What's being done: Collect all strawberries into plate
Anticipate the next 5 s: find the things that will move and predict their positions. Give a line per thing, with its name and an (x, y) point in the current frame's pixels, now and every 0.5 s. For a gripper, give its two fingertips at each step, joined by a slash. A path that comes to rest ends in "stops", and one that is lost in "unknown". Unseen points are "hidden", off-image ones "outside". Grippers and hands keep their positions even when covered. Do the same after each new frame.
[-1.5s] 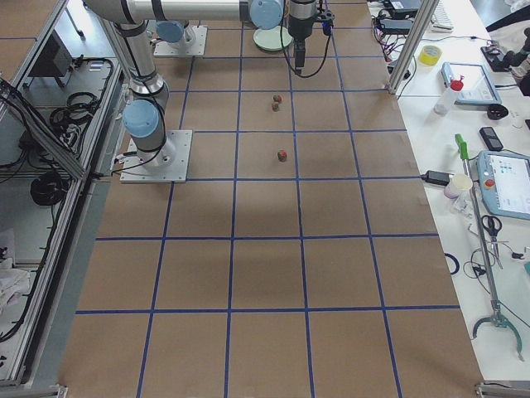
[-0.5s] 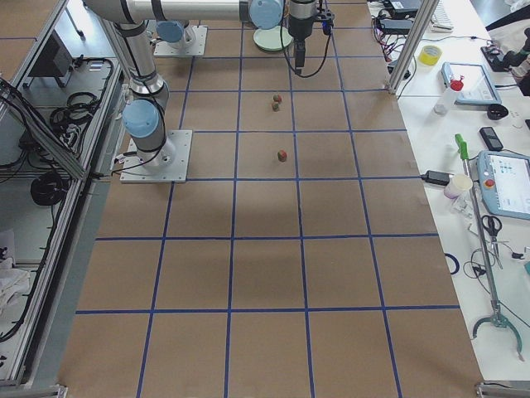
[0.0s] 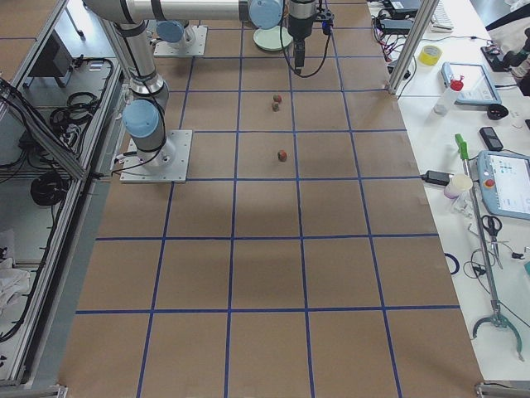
red strawberry: (277, 99) (277, 99) (277, 99) (277, 99) (277, 99) (277, 99) (279, 96) (283, 90) (285, 82) (283, 70) (278, 71)
robot's right gripper: (297, 57)/(297, 74) (297, 57)/(298, 73) (302, 60)/(303, 76) (305, 64)/(308, 80) (293, 77)/(297, 91) (282, 89)/(286, 102) (279, 93)/(281, 102) (280, 93)/(282, 97) (290, 75)/(291, 80) (285, 68)/(285, 72) (279, 69)/(279, 73)

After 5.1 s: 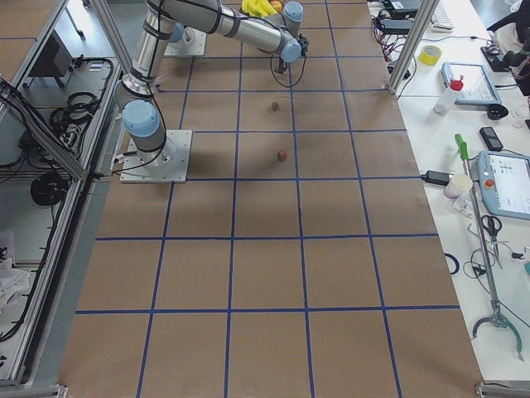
dark strawberry: (275, 106) (275, 106) (275, 106) (275, 106) (276, 105) (276, 101) (275, 91) (274, 82) (274, 79) (273, 79) hidden
robot's right gripper: (278, 69)/(279, 74) (279, 64)/(279, 76) (284, 82)/(285, 91) (279, 100)/(278, 110) (276, 101)/(276, 109) (280, 97)/(279, 102) (279, 78)/(278, 84) (276, 73)/(275, 79) (283, 71)/(282, 85) (298, 92)/(297, 108) (300, 116)/(301, 131)

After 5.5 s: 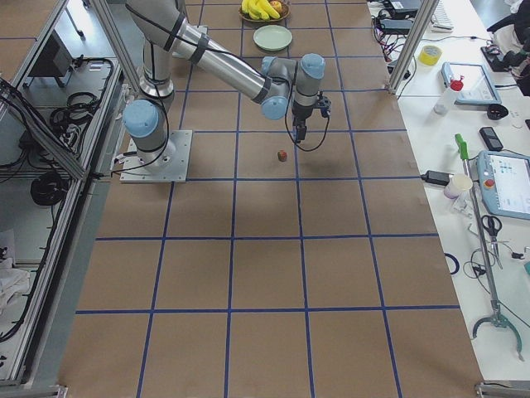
red strawberry: (282, 155) (282, 155) (282, 155) (284, 140) (288, 111) (291, 82) (291, 68) (287, 67) (284, 67) stops
robot's right gripper: (293, 129)/(295, 144) (285, 140)/(287, 153) (280, 149)/(282, 157) (283, 152)/(284, 157) (291, 118)/(291, 124) (293, 77)/(292, 82) (292, 64)/(292, 70) (287, 62)/(286, 67) (284, 62)/(283, 69) (286, 53)/(285, 69) (294, 52)/(294, 67)

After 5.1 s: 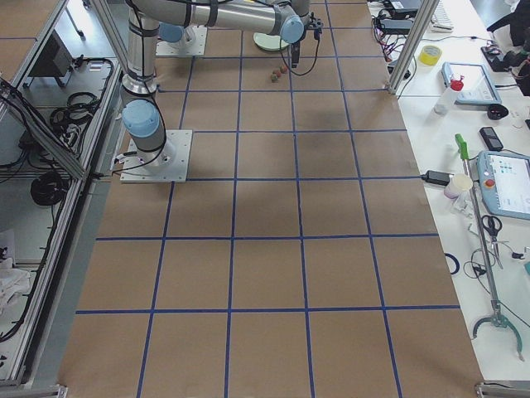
red strawberry: (283, 70) (283, 70) (283, 70) (283, 70) (283, 70) (283, 70) (283, 70) (283, 70) (289, 60) (289, 42) (281, 29)
robot's left gripper: outside/(275, 0) outside/(283, 7) (286, 22)/(292, 31) (288, 42)/(296, 50) (288, 55)/(296, 63) (286, 60)/(293, 68) (283, 62)/(291, 70) (281, 67)/(286, 72) (287, 65)/(290, 67) (290, 39)/(292, 42) (280, 25)/(281, 29)
robot's right gripper: (296, 52)/(295, 67) (300, 49)/(297, 64) (300, 48)/(297, 63) (300, 47)/(299, 63) (302, 48)/(302, 63) (306, 52)/(304, 67) (304, 53)/(303, 69) (304, 53)/(303, 69) (304, 54)/(303, 69) (307, 52)/(305, 68) (312, 50)/(310, 66)

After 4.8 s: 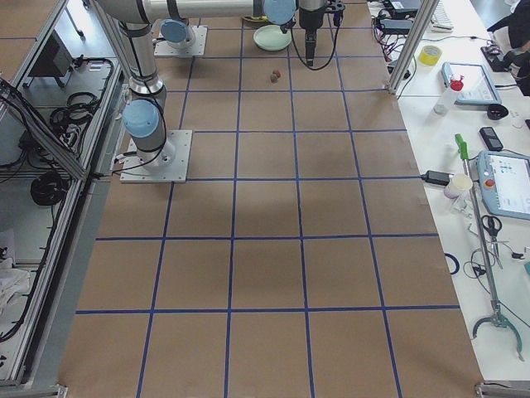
robot's left gripper: (283, 28)/(285, 32) (275, 25)/(277, 29) (275, 22)/(279, 31) (285, 26)/(290, 35) (289, 45)/(292, 54) (283, 58)/(286, 66) (279, 66)/(282, 73) (278, 70)/(280, 74) (276, 69)/(278, 74) (277, 70)/(278, 73) (289, 54)/(290, 57)

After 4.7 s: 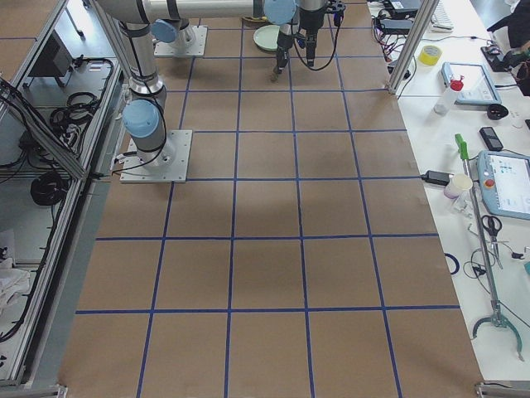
red strawberry: (277, 71) hidden hidden hidden (261, 36) stops
robot's left gripper: (279, 69)/(280, 72) (292, 42)/(294, 45) (283, 24)/(284, 27) (275, 27)/(276, 30) (280, 23)/(282, 32) (286, 42)/(290, 51) (284, 60)/(286, 69) (279, 70)/(280, 79) (276, 72)/(276, 82) (276, 77)/(276, 81) (284, 66)/(284, 70)

